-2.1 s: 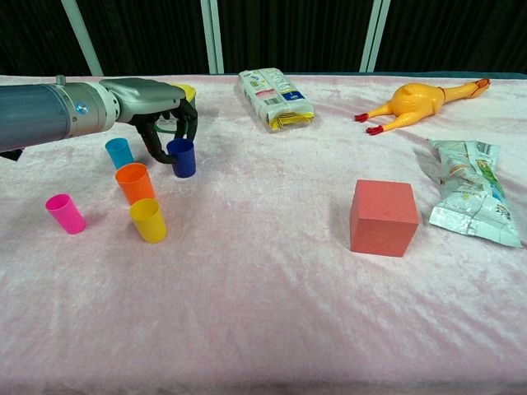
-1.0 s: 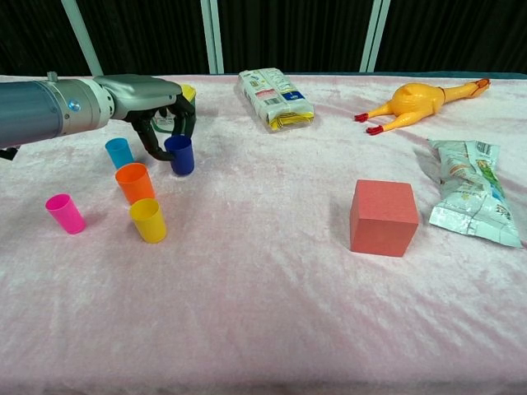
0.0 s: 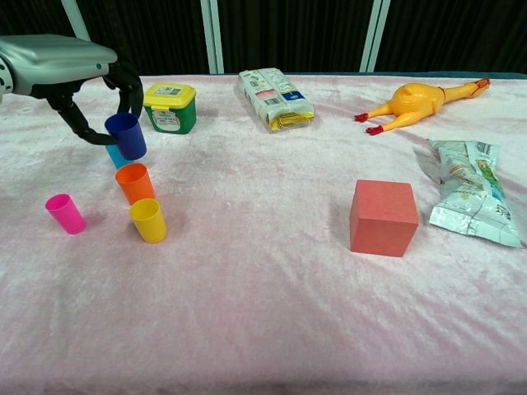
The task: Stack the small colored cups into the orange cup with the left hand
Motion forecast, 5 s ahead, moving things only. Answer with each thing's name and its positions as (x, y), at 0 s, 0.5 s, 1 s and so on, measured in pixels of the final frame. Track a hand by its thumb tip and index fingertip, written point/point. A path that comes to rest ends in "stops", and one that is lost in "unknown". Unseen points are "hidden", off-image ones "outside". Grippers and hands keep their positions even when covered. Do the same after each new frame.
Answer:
dark blue cup: (126, 137) (133, 149) (133, 157) (136, 183) stops
yellow cup: (148, 221) (148, 221) (148, 221) (148, 221) (148, 221) (148, 221) (148, 221) (148, 221) (146, 207) (129, 172) (116, 155)
five-fingered robot hand: (114, 141)/(122, 115) (122, 154)/(130, 128) (122, 162)/(130, 137) (115, 178)/(143, 143) (112, 172)/(154, 122) (116, 211)/(160, 164) (125, 227)/(158, 189) (133, 228)/(154, 197) (136, 215)/(151, 186) (120, 180)/(129, 150) (107, 162)/(113, 134)

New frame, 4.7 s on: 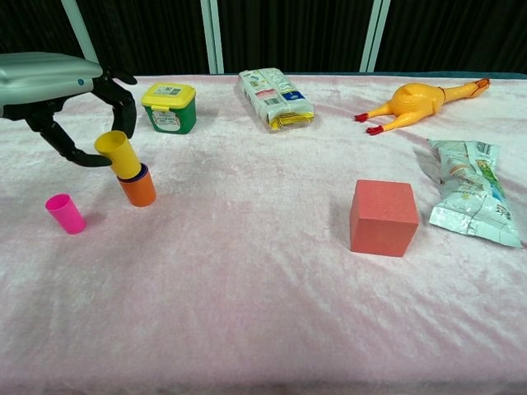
yellow cup: (119, 155) (114, 155) (127, 156) (136, 176) (137, 181) stops
light blue cup: hidden (120, 155) (120, 155) (120, 155) (120, 155) (120, 155) (120, 155) (120, 155) (115, 136) (109, 120) (118, 136)
five-fingered robot hand: (110, 162)/(116, 133) (105, 161)/(110, 134) (120, 163)/(124, 136) (110, 166)/(131, 129) (96, 155)/(117, 119) (106, 156)/(123, 127) (112, 160)/(122, 135) (114, 162)/(119, 139) (111, 143)/(113, 118) (106, 127)/(107, 99) (113, 144)/(119, 115)

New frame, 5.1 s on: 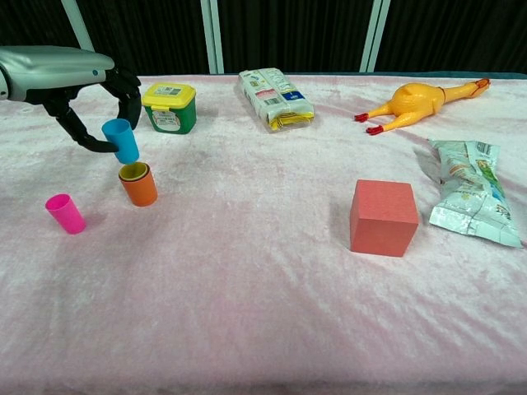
light blue cup: (121, 141) (128, 156) (137, 180) stops
pink cup: (66, 214) (66, 214) (66, 214) (66, 214) (66, 214) (66, 214) (65, 208) (72, 171) (103, 130) (130, 141) (131, 157)
five-fingered robot hand: (116, 149)/(122, 120) (124, 162)/(128, 136) (124, 169)/(149, 138) (75, 175)/(100, 142) (36, 211)/(62, 177) (46, 220)/(63, 189) (52, 216)/(61, 189) (61, 176)/(65, 151) (92, 135)/(96, 109) (120, 145)/(125, 121) (119, 161)/(126, 138)

